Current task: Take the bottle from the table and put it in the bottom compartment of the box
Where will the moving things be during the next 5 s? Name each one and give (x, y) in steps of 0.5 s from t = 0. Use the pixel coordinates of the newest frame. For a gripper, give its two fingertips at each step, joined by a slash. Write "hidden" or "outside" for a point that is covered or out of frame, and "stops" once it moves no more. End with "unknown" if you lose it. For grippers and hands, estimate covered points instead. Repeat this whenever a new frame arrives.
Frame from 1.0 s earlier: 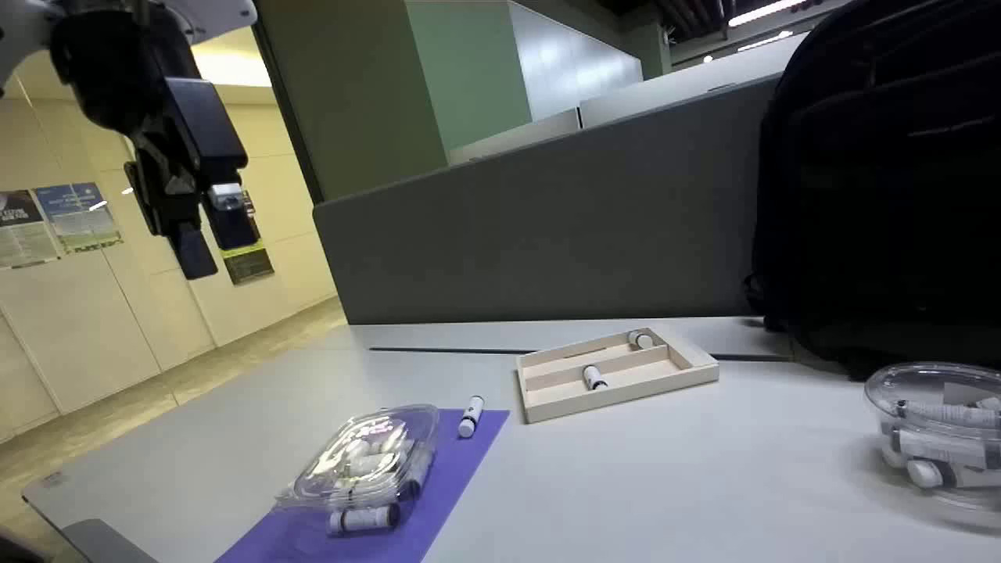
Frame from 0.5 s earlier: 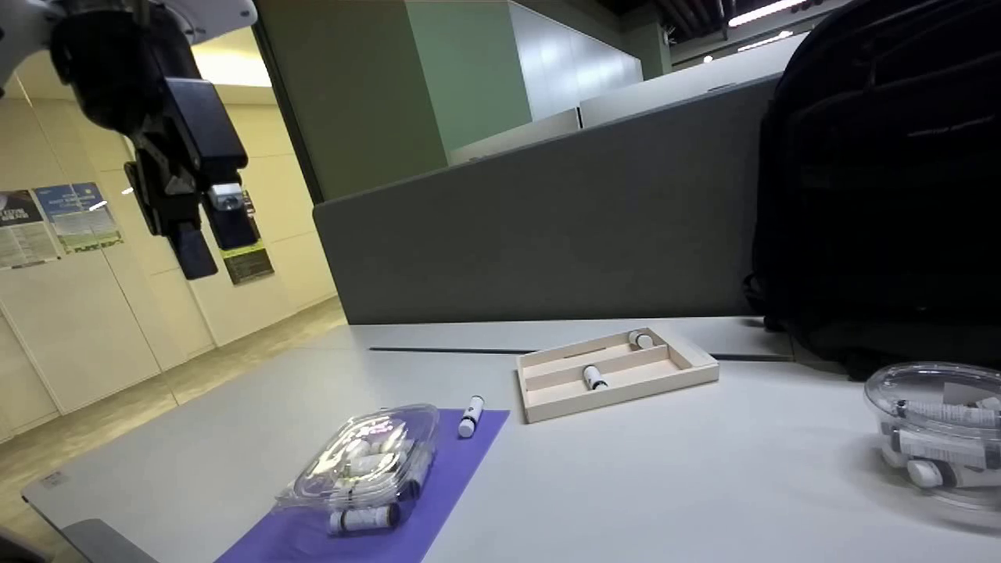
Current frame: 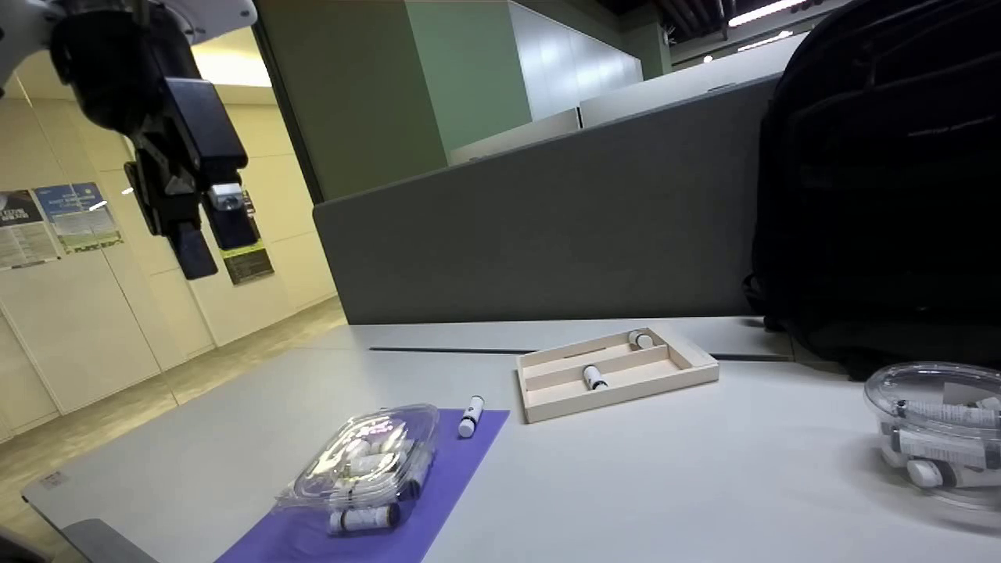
small white bottle: (471, 416) (471, 416) (471, 416) (471, 416) (471, 416) (471, 416) (471, 416) (471, 416) (473, 412) (486, 383) (506, 373)
black two-finger gripper: (202, 275)/(239, 246) (297, 262)/(348, 241) (344, 287)/(402, 270) (387, 315)/(451, 302) (404, 326)/(468, 313) (423, 351)/(483, 345) (447, 382)/(504, 382) (456, 406)/(500, 405) (462, 420)/(489, 417) (478, 388)/(498, 386) (494, 372)/(514, 373)

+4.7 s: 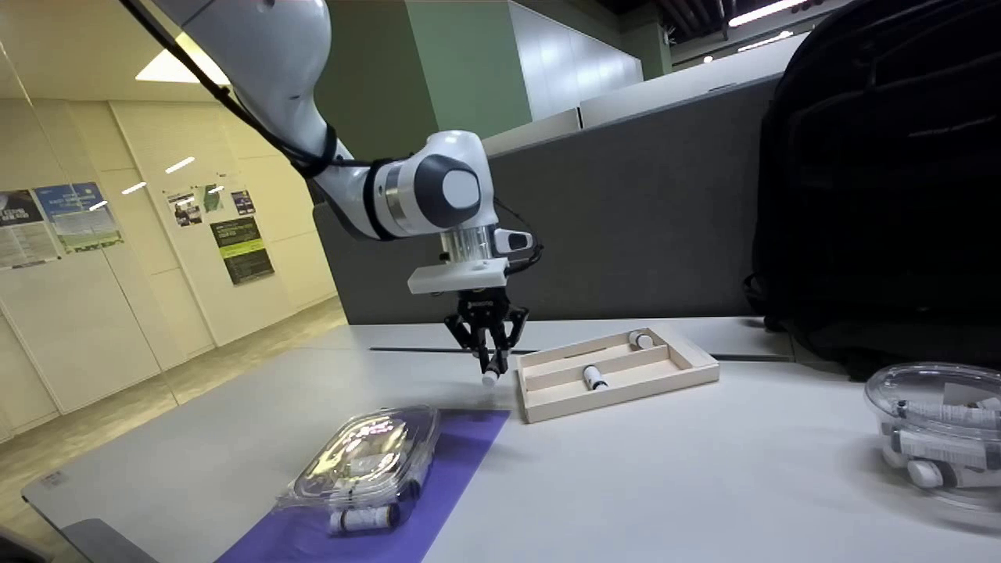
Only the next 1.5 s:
small white bottle: (493, 369) (518, 376) (544, 384) (565, 389)
black two-finger gripper: (485, 374)/(502, 372) (503, 371)/(524, 374) (521, 368)/(546, 376) (535, 366)/(563, 377)

